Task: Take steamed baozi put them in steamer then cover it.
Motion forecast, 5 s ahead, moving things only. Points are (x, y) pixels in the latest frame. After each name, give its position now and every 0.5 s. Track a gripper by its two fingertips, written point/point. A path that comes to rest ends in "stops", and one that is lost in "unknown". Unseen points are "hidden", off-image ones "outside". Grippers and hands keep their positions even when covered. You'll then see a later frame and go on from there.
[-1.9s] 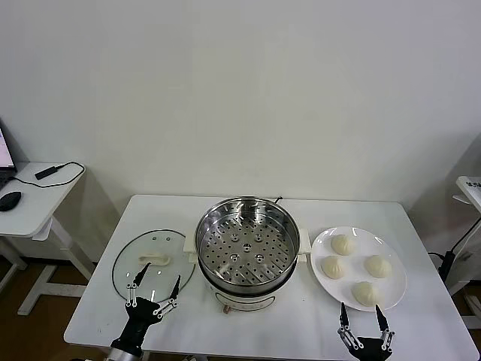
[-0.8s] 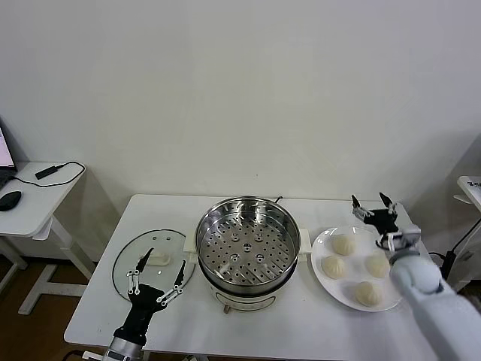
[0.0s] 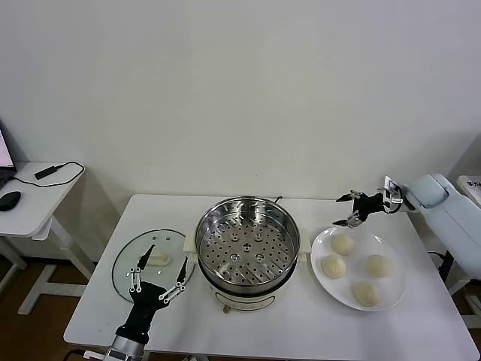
white steamed baozi: (343, 244) (343, 244) (343, 244) (341, 244) (343, 238) (312, 195) (284, 206) (257, 218) (245, 223) stops
robot's right gripper: (341, 204)/(340, 228) (342, 216)/(349, 239) (343, 226)/(352, 249) (342, 231)/(350, 253) (340, 219)/(349, 238) (291, 179)/(308, 194) (243, 198)/(264, 206) (238, 217)/(259, 222) (237, 216)/(264, 223) (288, 193)/(311, 214) (332, 222)/(345, 248)

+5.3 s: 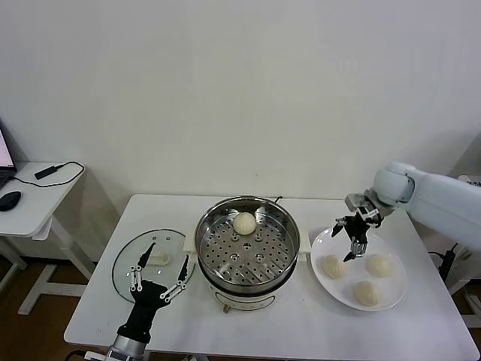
white steamed baozi: (334, 266) (333, 266) (333, 266) (334, 248) (294, 221) (244, 229) (226, 239) (219, 244) stops
robot's right gripper: (336, 239)/(347, 265) (334, 251)/(342, 276) (334, 255)/(341, 276) (334, 233)/(343, 254) (283, 204)/(295, 225) (235, 221)/(246, 242) (223, 229)/(232, 249) (217, 230)/(228, 255) (245, 212)/(259, 237) (329, 215)/(346, 241) (363, 258)/(380, 285)

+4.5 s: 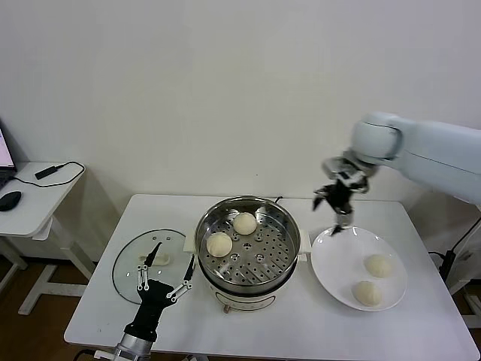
white steamed baozi: (367, 293) (367, 293) (366, 291) (362, 278) (358, 265) (314, 231) (265, 236) (248, 260) (246, 269) stops
robot's right gripper: (329, 215)/(346, 241) (363, 258)/(380, 285) (364, 274)/(379, 302) (364, 281)/(377, 304) (356, 257)/(368, 277) (297, 209)/(315, 225) (248, 236)/(270, 243) (238, 263)/(262, 262) (232, 267)/(263, 263) (255, 214)/(286, 224) (345, 199)/(362, 224)

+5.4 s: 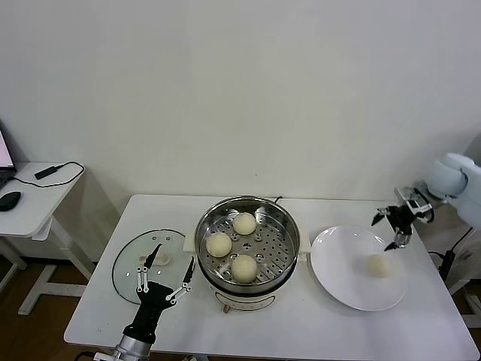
white steamed baozi: (378, 265) (378, 265) (378, 264) (372, 256) (337, 223) (283, 224) (269, 234) (271, 240) stops
robot's left gripper: (158, 243)/(193, 256) (158, 243)/(192, 257) (157, 244)/(191, 257) (159, 243)/(193, 257) (163, 244)/(197, 258) (163, 243)/(197, 257) (160, 242)/(194, 256) (159, 242)/(193, 256) (159, 242)/(193, 255) (159, 241)/(193, 254) (154, 231)/(189, 244)
robot's right gripper: (379, 227)/(390, 253) (383, 248)/(391, 274) (379, 252)/(386, 276) (378, 246)/(384, 265) (330, 205)/(339, 224) (278, 217)/(289, 236) (270, 225)/(281, 244) (270, 230)/(281, 249) (270, 227)/(285, 251) (247, 209)/(258, 236) (252, 120)/(238, 149)

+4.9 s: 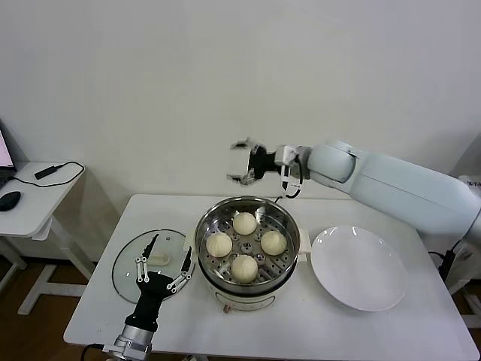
glass lid with white handle: (154, 266) (154, 266) (154, 266) (154, 266) (154, 266) (154, 266) (154, 266) (153, 267) (145, 257) (143, 233) (189, 224)
robot's left gripper: (156, 233)/(190, 246) (152, 228)/(184, 241) (146, 246)/(163, 262) (143, 252)/(151, 269) (147, 244)/(153, 260) (152, 237)/(158, 252) (154, 231)/(159, 246) (155, 235)/(157, 242) (151, 235)/(152, 237) (133, 203)/(134, 205) (185, 187)/(187, 189)
robot's right gripper: (238, 137)/(231, 168) (328, 119)/(298, 134) (376, 178)/(343, 181) (394, 215)/(360, 215) (400, 231)/(366, 229) (403, 234)/(369, 232) (402, 237)/(368, 234) (400, 237)/(366, 234) (399, 236)/(365, 234) (395, 233)/(361, 230) (396, 232)/(362, 230)

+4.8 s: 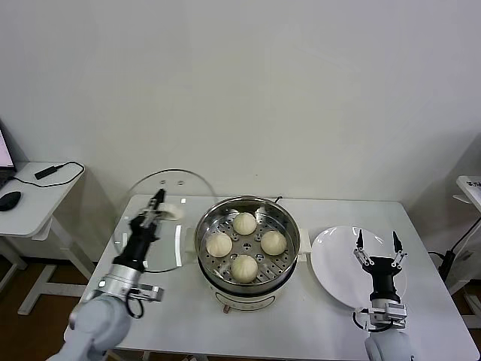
glass lid with white handle: (165, 220) (225, 229) (244, 235) (247, 239) stops
robot's left gripper: (156, 187)/(158, 190) (222, 193)/(223, 196) (244, 197)/(244, 200) (249, 201)/(249, 204) (251, 202)/(251, 206) (251, 205)/(251, 208) (252, 205)/(252, 210) (252, 204)/(252, 218) (238, 202)/(243, 226) (202, 181)/(219, 206) (160, 186)/(189, 201)
robot's right gripper: (396, 232)/(362, 229) (394, 232)/(361, 230) (391, 234)/(358, 232) (391, 235)/(358, 232) (391, 235)/(358, 232) (390, 234)/(357, 232) (390, 235)/(357, 232) (388, 235)/(355, 232) (389, 233)/(356, 230) (384, 235)/(351, 233) (380, 241)/(349, 239)

